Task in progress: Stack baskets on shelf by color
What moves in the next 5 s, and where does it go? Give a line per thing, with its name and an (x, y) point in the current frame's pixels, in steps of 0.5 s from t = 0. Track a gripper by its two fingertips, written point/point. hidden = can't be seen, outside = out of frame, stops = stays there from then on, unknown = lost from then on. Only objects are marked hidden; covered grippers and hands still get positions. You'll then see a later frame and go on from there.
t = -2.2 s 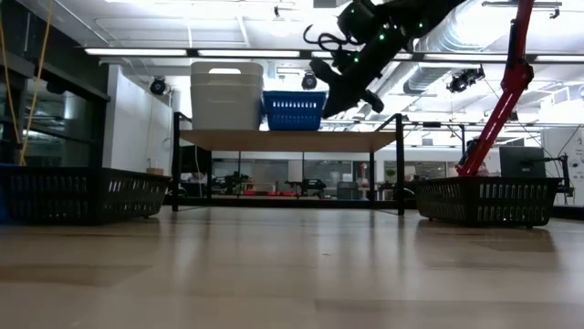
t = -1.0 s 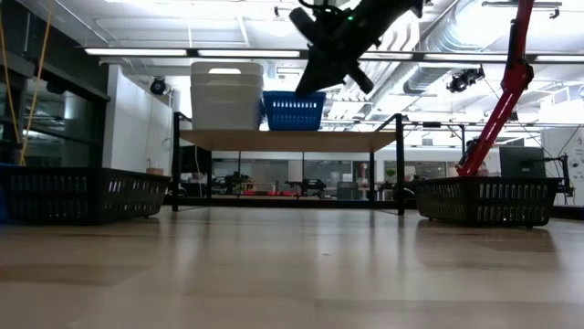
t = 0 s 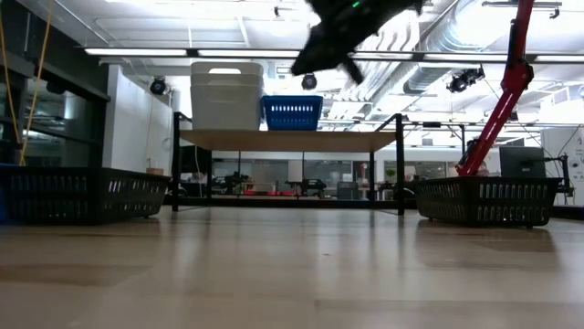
blue slotted basket: (11, 193) (11, 193) (11, 193) (11, 193) (20, 179) (43, 143) (66, 108) (187, 14) (263, 18) (297, 43) (292, 47)
black slotted basket: (85, 195) (85, 195) (85, 195) (85, 195) (89, 195) (100, 195) (111, 196) stops
robot's left gripper: outside outside (73, 125)/(53, 120) (97, 163)/(73, 164) (78, 185)/(53, 184) (60, 171)/(60, 171) (99, 91)/(98, 91) outside (271, 4)/(271, 4) (284, 25)/(284, 25) (281, 27)/(281, 27)
robot's right gripper: (292, 72)/(292, 72) (368, 20)/(368, 20) (369, 26)/(369, 26) (369, 27)/(369, 27) (369, 27)/(369, 27) (369, 27)/(369, 27) (369, 27)/(369, 27) (369, 28)/(369, 28) (368, 20)/(368, 20) (365, 15)/(365, 15) (365, 15)/(365, 15)

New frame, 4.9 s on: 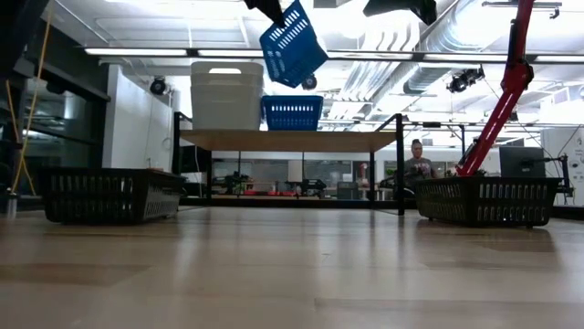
blue slotted basket: (292, 112) (292, 112) (302, 112) stops
blue slotted basket: (293, 45) (287, 55) (302, 86) (304, 100) (304, 107) stops
robot's left gripper: (281, 27)/(281, 27) (274, 33)/(274, 35) (274, 33)/(274, 35) (278, 14)/(279, 18) outside outside outside outside stops
robot's right gripper: (365, 15)/(365, 15) (365, 15)/(365, 15) (365, 15)/(365, 15) (358, 7)/(358, 7) (353, 5)/(353, 5) (319, 14)/(319, 14) (297, 69)/(297, 69) (296, 90)/(296, 90) (290, 71)/(290, 71) (293, 90)/(293, 90) (299, 83)/(299, 83)

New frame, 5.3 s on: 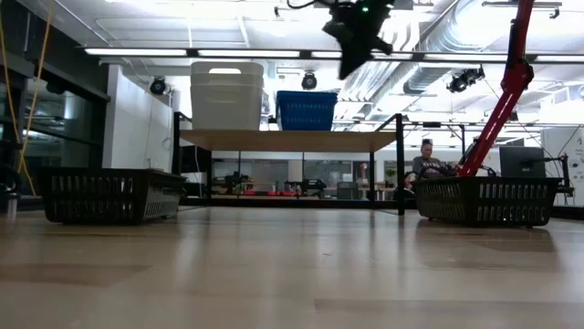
blue slotted basket: (306, 112) (306, 112) (301, 112) (293, 112) stops
blue slotted basket: (306, 110) (306, 110) (301, 109) (293, 109) stops
black slotted basket: (486, 201) (486, 201) (486, 201) (486, 201) (486, 201) (486, 201) (486, 201) (477, 202) (434, 99) (352, 65) (347, 98)
robot's right gripper: (340, 80)/(340, 80) (354, 101)/(354, 101) (335, 113)/(335, 113) (341, 98)/(341, 98) (466, 79)/(466, 80) (472, 147)/(475, 153) (445, 177)/(445, 177) (458, 208)/(453, 204) (448, 141)/(448, 141) (366, 64)/(366, 64) (349, 89)/(349, 89)

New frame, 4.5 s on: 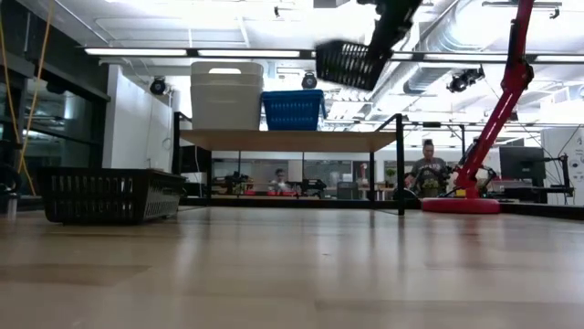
black slotted basket: (352, 65) (347, 98) (348, 103) (349, 109) (349, 114) stops
robot's left gripper: outside outside outside outside outside outside outside outside outside outside (161, 97)/(161, 89)
robot's right gripper: (366, 64)/(366, 64) (349, 89)/(349, 89) (356, 97)/(356, 97) (354, 96)/(354, 96) (357, 75)/(359, 78) (391, 90)/(391, 90) (376, 123)/(376, 123) (367, 116)/(367, 116) (381, 109)/(381, 109) (402, 64)/(402, 64) (404, 56)/(404, 56)

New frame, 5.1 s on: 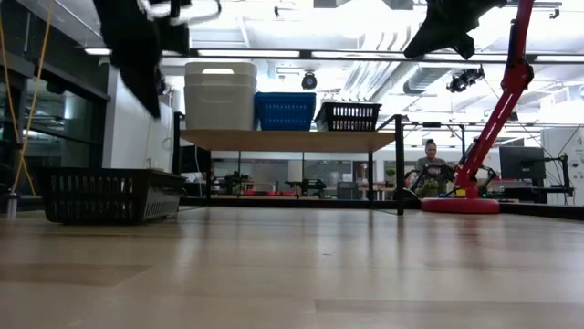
black slotted basket: (111, 196) (111, 196) (131, 169) (181, 104) (231, 39) (283, 13) (338, 45) (346, 56) (343, 66) (347, 88) (351, 111)
robot's left gripper: (160, 117)/(159, 110) (148, 162)/(146, 160) (146, 179)/(143, 179) (139, 196)/(137, 197) (189, 88)/(189, 88) outside (324, 30)/(324, 30) (322, 45)/(322, 45) (323, 48)/(323, 48) (325, 55)/(326, 58) (315, 18)/(318, 20)
robot's right gripper: (404, 56)/(404, 56) (404, 56)/(404, 56) (404, 56)/(404, 56) (404, 57)/(404, 57) (404, 56)/(404, 56) (399, 49)/(399, 49) (397, 47)/(397, 47) (397, 47)/(397, 47) (397, 47)/(397, 47) (397, 47)/(397, 47) (384, 36)/(384, 36)

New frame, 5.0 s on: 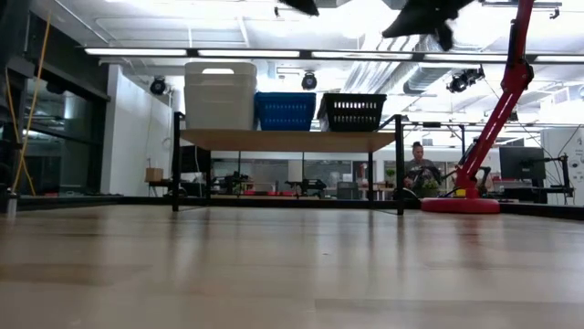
robot's left gripper: (315, 18)/(318, 20) outside outside outside outside outside outside outside outside outside (325, 31)/(325, 31)
robot's right gripper: (384, 36)/(384, 36) (356, 100)/(356, 100) (359, 108)/(359, 108) (343, 91)/(343, 91) (349, 59)/(349, 59) (353, 66)/(353, 66) (355, 69)/(355, 69) (368, 23)/(368, 23) outside stops

